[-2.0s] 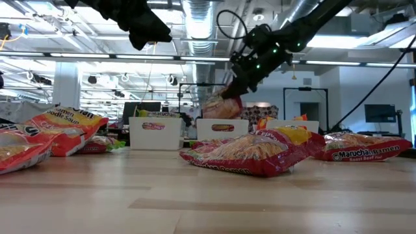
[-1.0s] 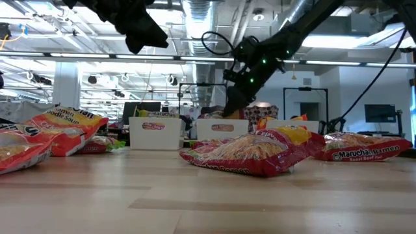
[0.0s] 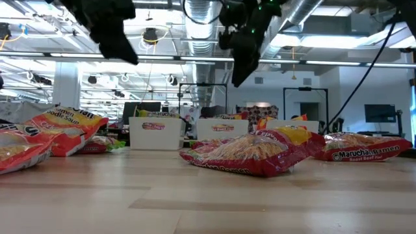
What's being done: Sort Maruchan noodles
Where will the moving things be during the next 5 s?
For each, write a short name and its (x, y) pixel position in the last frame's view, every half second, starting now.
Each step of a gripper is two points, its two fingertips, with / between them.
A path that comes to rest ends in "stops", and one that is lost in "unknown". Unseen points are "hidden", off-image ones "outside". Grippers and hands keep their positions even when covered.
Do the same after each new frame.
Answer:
orange chicken ramen packet: (61, 132) (61, 132) (61, 132) (61, 132) (57, 132) (50, 133) (47, 133) (48, 133) (49, 133) (49, 134) (48, 139)
robot's left gripper: (137, 64)/(137, 60) (92, 90)/(92, 86) (79, 96)/(78, 92) (81, 101)/(78, 97) (77, 117)/(75, 114) (69, 116)/(65, 112) (80, 111)/(76, 109) (70, 111)/(66, 106) (69, 109)/(63, 105) (67, 111)/(61, 107) (56, 131)/(50, 129)
robot's right gripper: (233, 82)/(236, 86) (238, 33)/(239, 42) (248, 32)/(248, 43) (244, 19)/(243, 33) (245, 18)/(244, 32) (244, 17)/(243, 31) (242, 20)/(243, 33) stops

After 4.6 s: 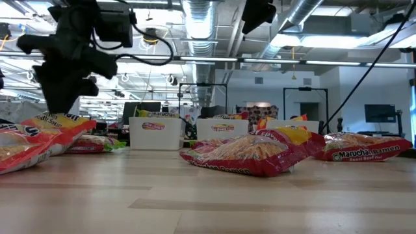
robot's left gripper: (60, 117)/(54, 113) (54, 133)/(48, 132) (44, 133)/(44, 133) (68, 108)/(68, 108) (65, 93)/(65, 93) (39, 90)/(37, 89) (78, 99)/(71, 97) (94, 97)/(85, 90) (86, 120)/(74, 114) (70, 146)/(55, 140) (55, 144)/(55, 144)
robot's right gripper: (244, 21)/(244, 34) (243, 20)/(244, 33) (242, 26)/(244, 38) (242, 33)/(243, 41) (261, 55)/(262, 64) (262, 42)/(260, 52) stops

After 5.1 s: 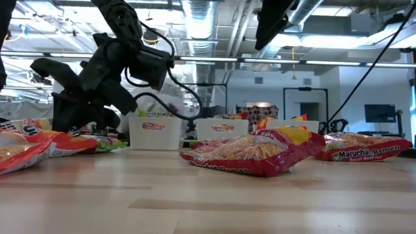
orange chicken ramen packet: (50, 138) (85, 131) (103, 135) stops
dark red ramen packet: (254, 152) (254, 152) (254, 152) (254, 152) (254, 152) (254, 152) (254, 152) (254, 152) (254, 152) (254, 152) (230, 153)
robot's left gripper: (55, 142)/(55, 141) (102, 98)/(102, 98) (109, 106)/(109, 106) (133, 86)/(133, 86) (135, 27)/(135, 27) (122, 23)/(122, 23) (128, 52)/(127, 50) (139, 49)/(140, 44) (143, 53)/(144, 47) (141, 55)/(142, 50) (137, 61)/(136, 41)
robot's right gripper: (258, 41)/(258, 51) (250, 15)/(250, 21) (271, 16)/(271, 23) (276, 14)/(274, 19) outside/(295, 2) (281, 14)/(281, 21) (278, 6)/(278, 15) (274, 10)/(275, 18) (268, 31)/(269, 37) (257, 88)/(259, 89) (231, 171)/(234, 166)

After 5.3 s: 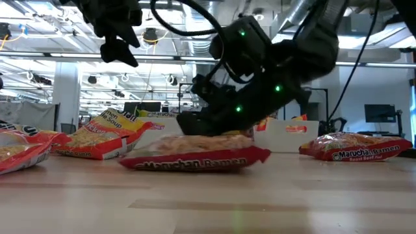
orange chicken ramen packet: (103, 135) (103, 135) (103, 135) (102, 135) (100, 135) (99, 135) (101, 124) (121, 102) (153, 75) (185, 49) (187, 49)
robot's left gripper: (137, 65)/(139, 47) (136, 68)/(142, 51) (134, 68)/(130, 52) (132, 88)/(120, 74) (125, 120)/(111, 107) (111, 143)/(97, 130) (104, 127)/(103, 126) (145, 73)/(145, 73) (177, 48)/(177, 48) (186, 40)/(186, 40) (190, 35)/(190, 35)
robot's right gripper: (183, 157)/(191, 155) (146, 72)/(155, 77) outside outside outside outside outside outside outside outside/(241, 4) (199, 11)/(208, 26)

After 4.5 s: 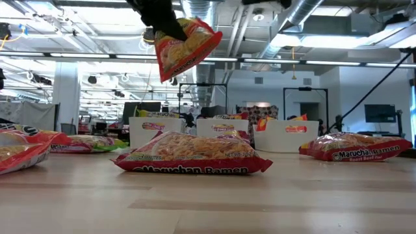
orange chicken ramen packet: (185, 49) (187, 49) (190, 49) (194, 50) (198, 50) (239, 40) (283, 45) (284, 79) (282, 111) (285, 122) (286, 123)
robot's left gripper: (186, 40)/(186, 40) (190, 35)/(190, 35) (189, 37)/(189, 37) (190, 40)/(190, 40) (194, 47)/(194, 42) (202, 15)/(204, 7) (202, 15)/(204, 5) (201, 17)/(204, 8) stops
robot's right gripper: outside/(241, 4) (199, 11)/(208, 26) (189, 23)/(197, 36) (190, 24)/(191, 26) (195, 25)/(196, 27) (232, 18)/(232, 19) (276, 28)/(276, 29) (286, 63)/(286, 64) (278, 94)/(279, 95) (281, 115)/(283, 116) (294, 112)/(302, 115)

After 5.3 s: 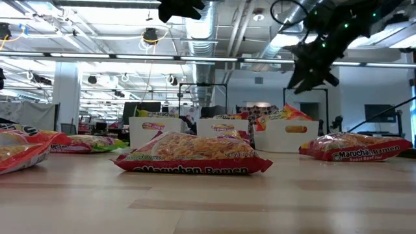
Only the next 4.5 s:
orange chicken ramen packet: (286, 122) (286, 123) (287, 128) stops
robot's left gripper: (201, 18)/(203, 10) (201, 18)/(203, 10) (199, 20)/(201, 12) (197, 22)/(200, 14) (194, 25)/(196, 17) (186, 8)/outside (162, 6)/outside (144, 19)/(141, 10) (123, 27)/(120, 16) (144, 63)/(144, 53)
robot's right gripper: (286, 88)/(294, 93) (278, 104)/(286, 110) (285, 126)/(295, 130) (283, 129)/(292, 132) (287, 122)/(296, 125) (286, 89)/(294, 96) (278, 42)/(285, 55) (243, 30)/(250, 49) (214, 43)/(224, 66) (223, 70)/(237, 89)

